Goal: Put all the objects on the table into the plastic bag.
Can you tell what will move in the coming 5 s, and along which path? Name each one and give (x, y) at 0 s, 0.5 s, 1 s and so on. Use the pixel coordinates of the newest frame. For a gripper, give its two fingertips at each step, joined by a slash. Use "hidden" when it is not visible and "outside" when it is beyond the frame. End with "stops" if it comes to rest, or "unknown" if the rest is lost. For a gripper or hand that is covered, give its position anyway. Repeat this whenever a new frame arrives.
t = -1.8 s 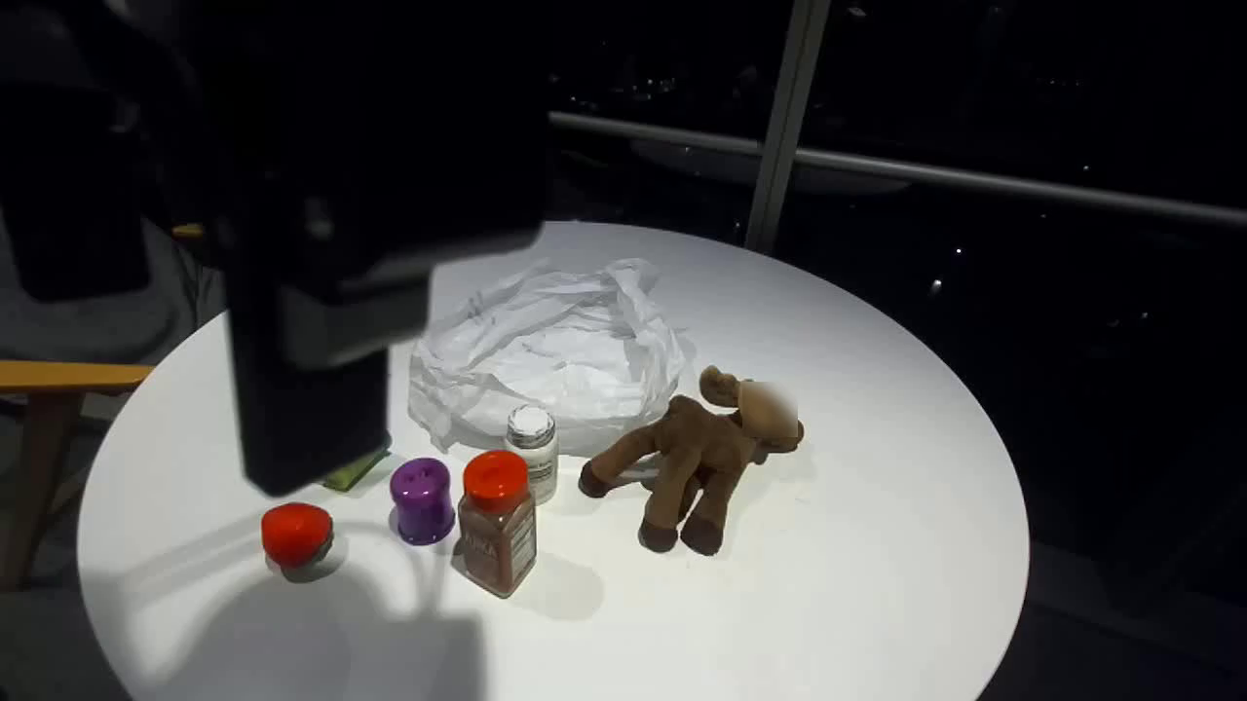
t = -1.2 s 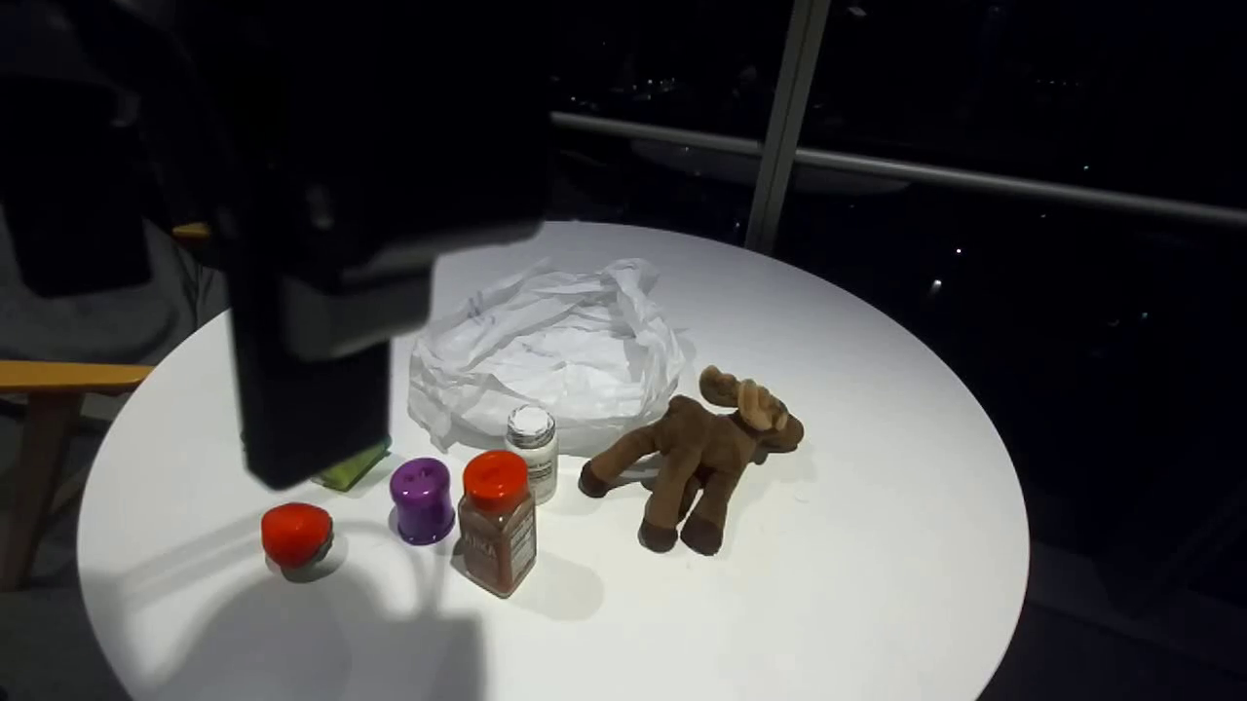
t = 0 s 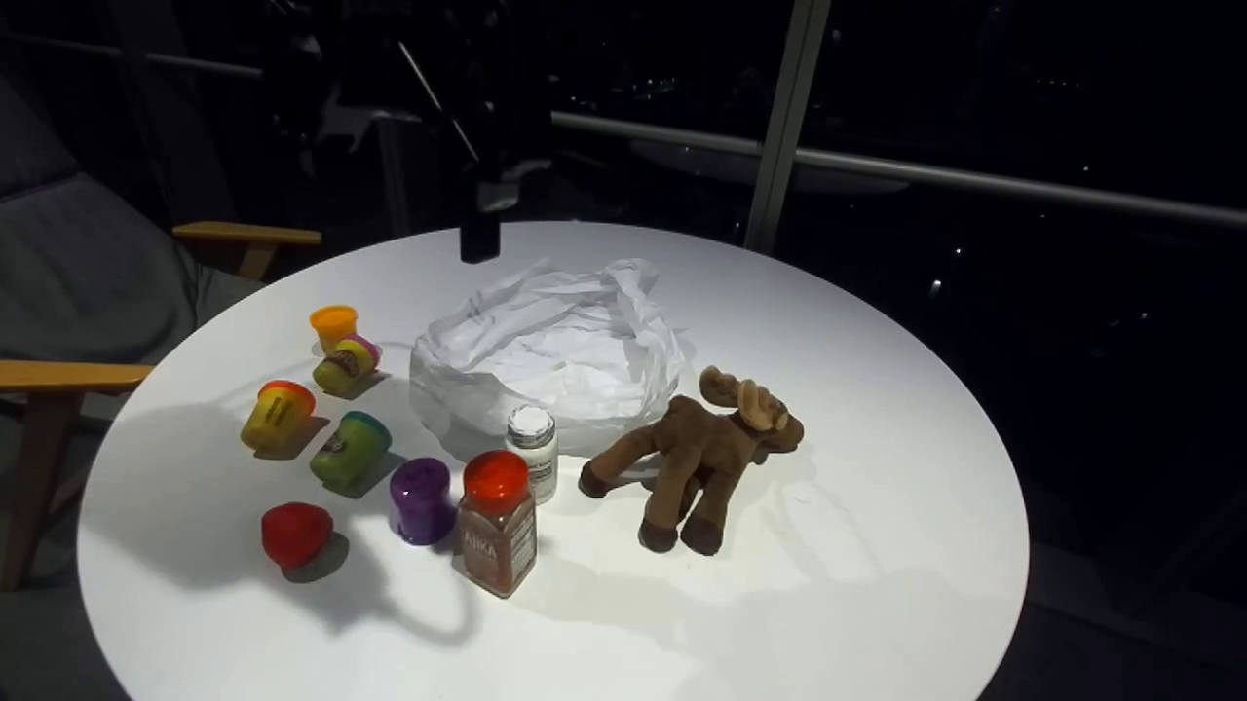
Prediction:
small yellow Play-Doh tub with light orange lid: (335, 331) (335, 331) (335, 331) (335, 331) (335, 331) (335, 331) (338, 331) (339, 331) (347, 323) (382, 241) (498, 223)
gripper: (487, 258)/(357, 231) (505, 305)/(417, 288) (457, 312)/(382, 299) (426, 311)/(354, 306) (396, 303)/(325, 303) (390, 314)/(318, 315) (368, 324)/(295, 321) (376, 332)/(316, 328) (371, 326)/(333, 324) (406, 238)/(371, 240) (521, 200)/(485, 202)

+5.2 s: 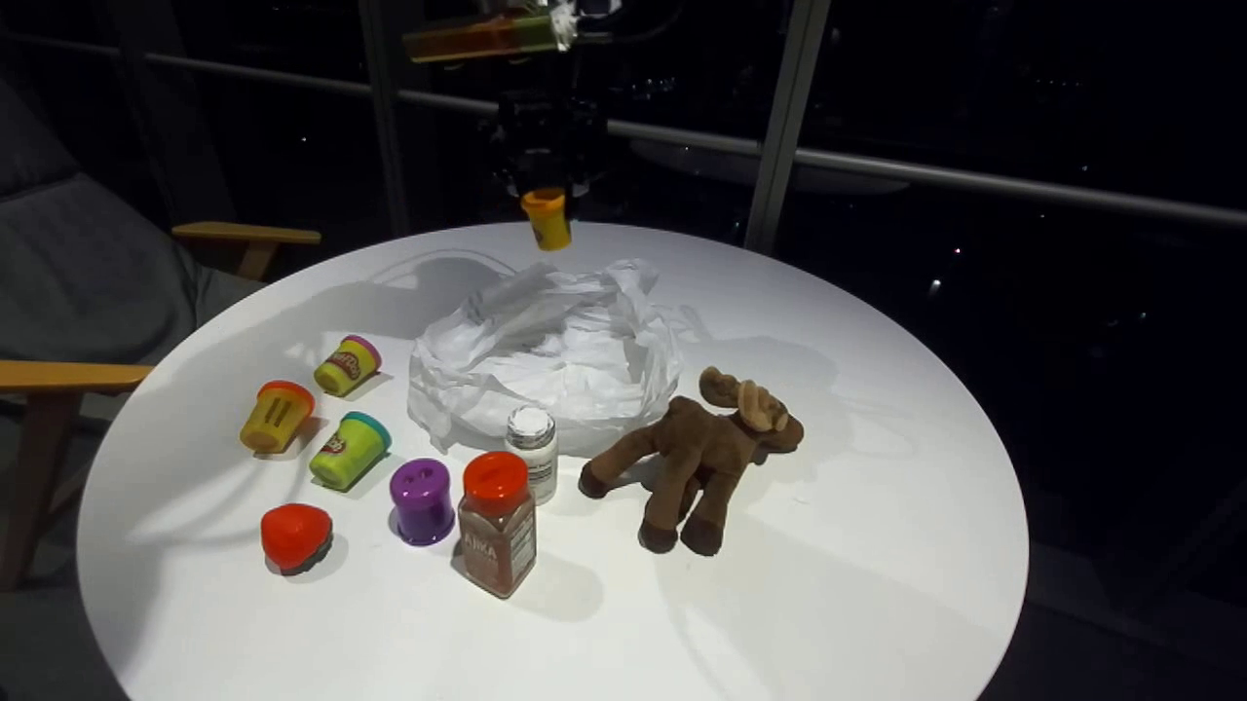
small yellow Play-Doh tub with light orange lid: (548, 218) (568, 262) (588, 304) (597, 334) (601, 345) stops
gripper: (574, 219)/(537, 219) (602, 294)/(563, 287) (616, 306)/(579, 300) (618, 353)/(584, 346) (625, 325)/(569, 315) (522, 310)/(458, 303) (443, 287)/(378, 288) (414, 293)/(347, 292) (387, 331)/(316, 319) (369, 360)/(294, 342) (360, 375)/(285, 359)

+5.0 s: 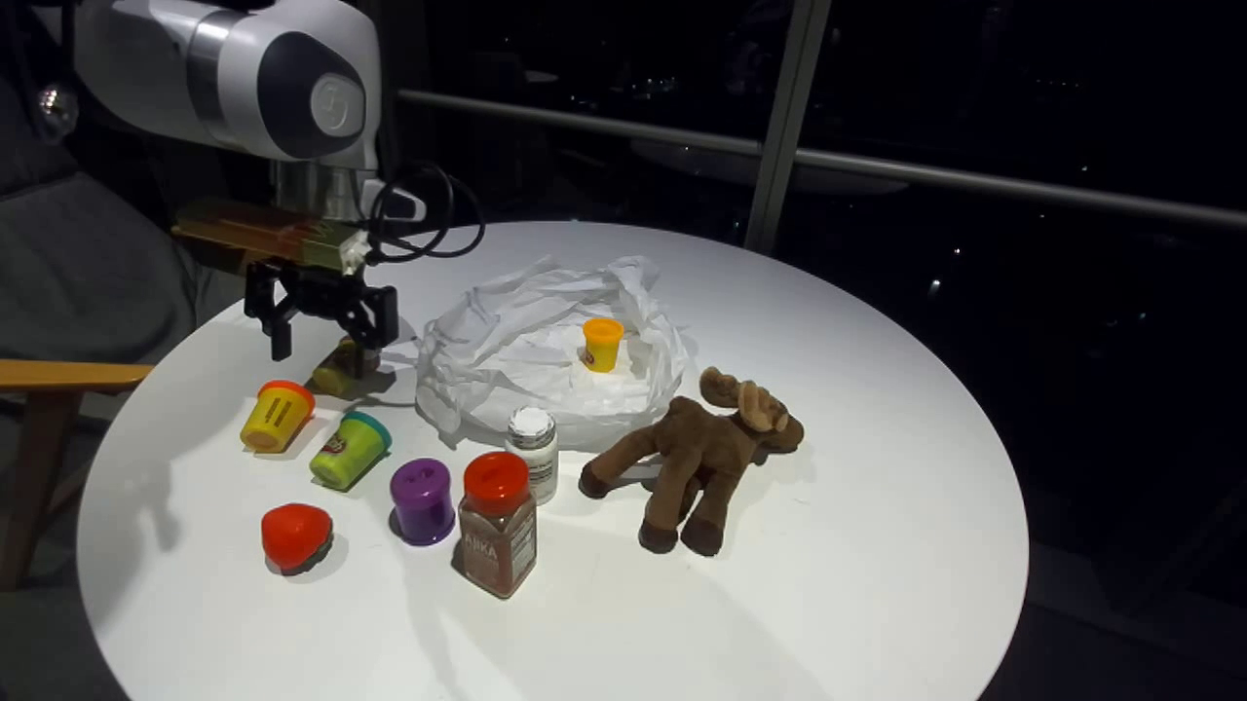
Play-Doh tub with purple lid: (347, 364) (341, 362) (349, 358) (346, 254) (428, 255) (532, 283) (568, 302) (584, 319) (581, 338) (585, 355) (586, 358)
gripper: (360, 375)/(285, 359) (362, 363)/(324, 357) (366, 359)/(332, 354) (354, 260)/(318, 258) (470, 207)/(435, 206) (573, 277)/(538, 271) (588, 329)/(556, 318) (602, 327)/(572, 314) (596, 347)/(565, 334) (620, 331)/(559, 310) (614, 309)/(541, 284)

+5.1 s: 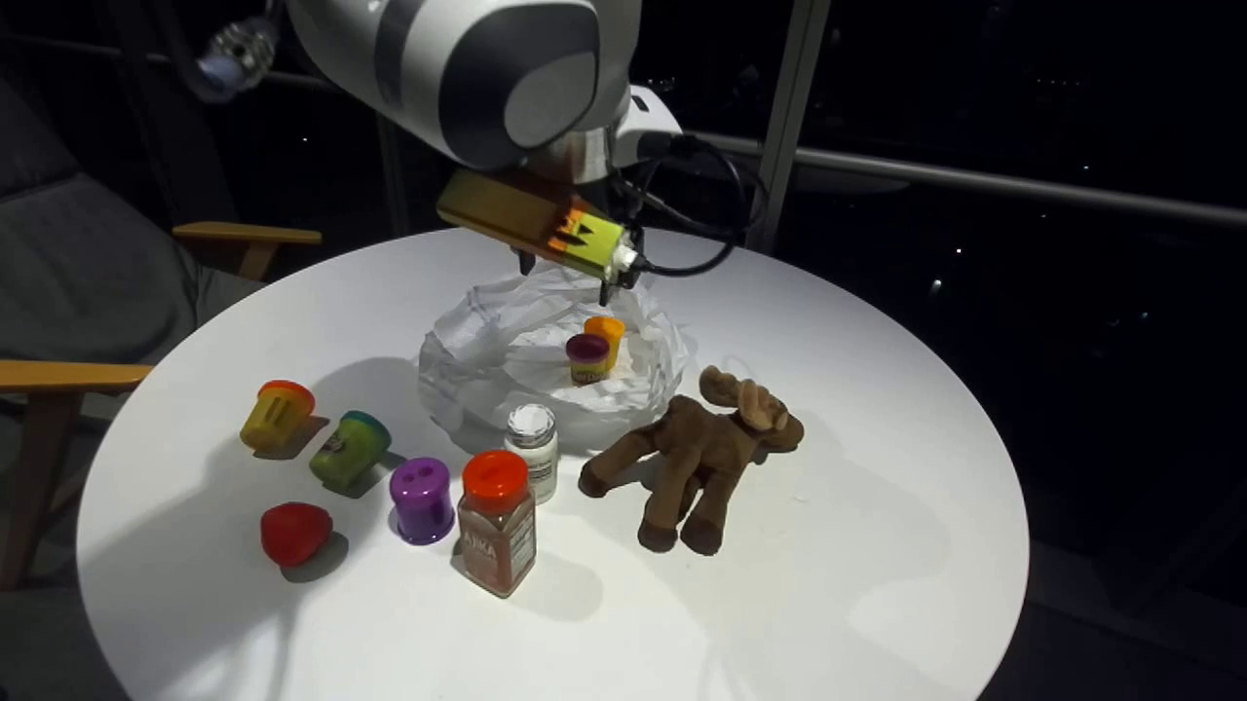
green Play-Doh tub with teal lid: (351, 450) (351, 450) (351, 450) (351, 450) (351, 450) (352, 433) (353, 405) (354, 378) (412, 318) (496, 267) (521, 273)
gripper: (601, 298)/(529, 271) (498, 262)/(433, 228) (425, 378)/(362, 342) (384, 438)/(303, 407) (409, 440)/(314, 421) (417, 452)/(322, 440) (399, 458)/(352, 453) (383, 415)/(338, 408) (433, 276)/(393, 268) (522, 261)/(489, 252) (524, 337)/(495, 328)

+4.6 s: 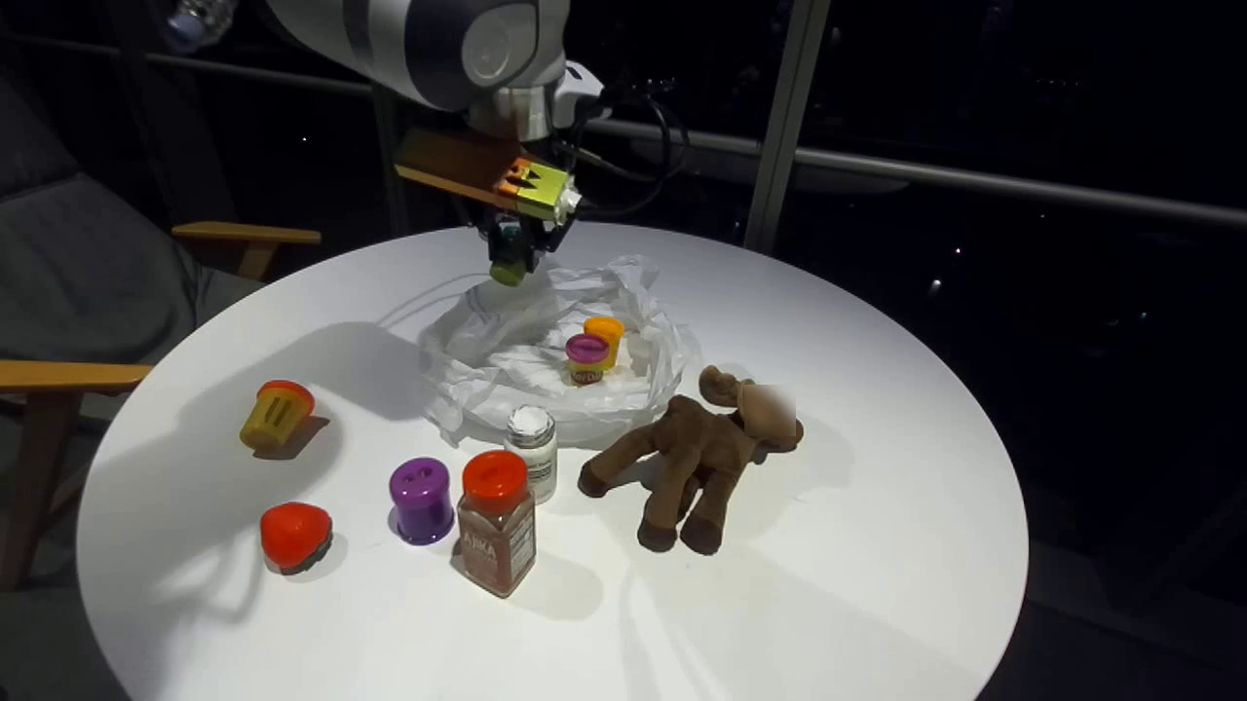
green Play-Doh tub with teal lid: (512, 257) (523, 277) (533, 290) (555, 305) (561, 313) stops
yellow Play-Doh tub with red-orange lid: (277, 417) (277, 417) (277, 417) (277, 417) (277, 417) (277, 417) (277, 417) (277, 417) (277, 417) (277, 417) (284, 391)
gripper: (530, 269)/(498, 259) (528, 340)/(499, 331) (549, 297)/(519, 292) (575, 284)/(527, 278) (583, 262)/(510, 253) (478, 289)/(401, 268) (366, 330)/(291, 306) (299, 405)/(206, 379) (280, 416)/(177, 396) (334, 418)/(236, 413) (317, 413)/(261, 412)

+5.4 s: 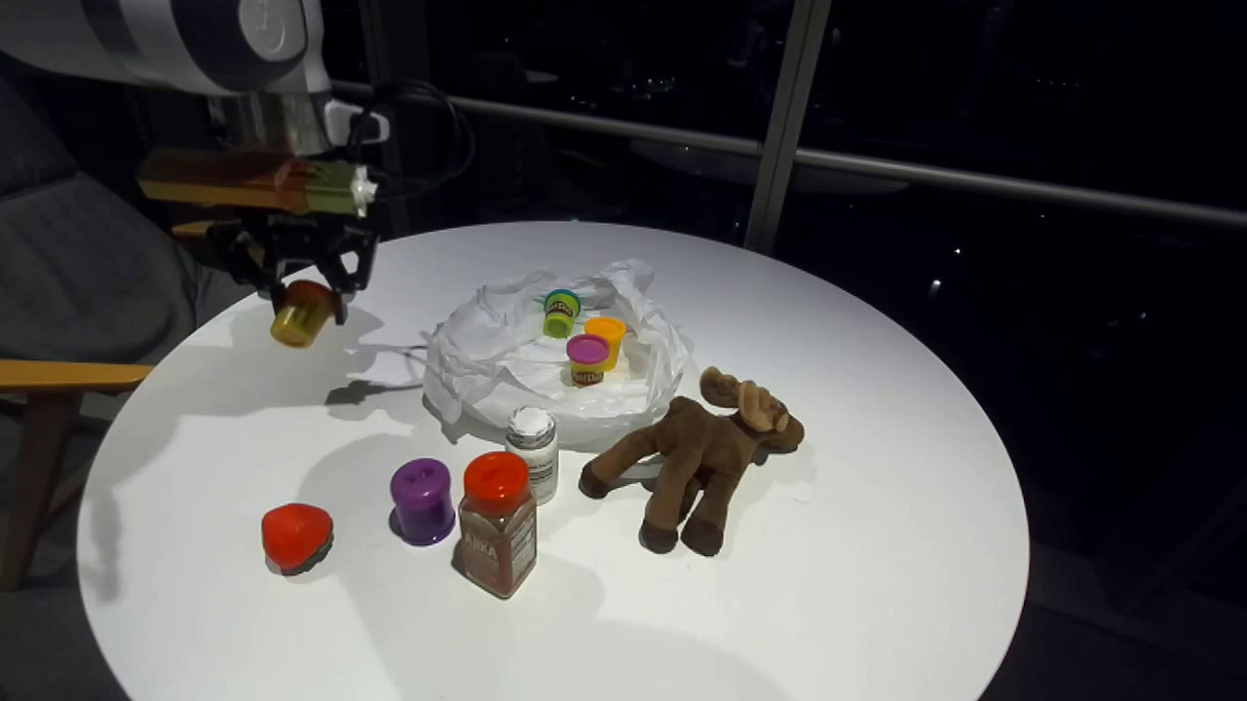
yellow Play-Doh tub with red-orange lid: (302, 313) (422, 217) (475, 274) (510, 318) (519, 316) stops
gripper: (339, 320)/(288, 319) (454, 214)/(410, 213) (539, 305)/(498, 298) (528, 324)/(490, 314) (541, 318)/(504, 313) (550, 303)/(488, 300) (561, 306)/(494, 302) (483, 271)/(410, 258) (403, 297)/(333, 268) (385, 408)/(314, 361) (309, 513)/(234, 456)

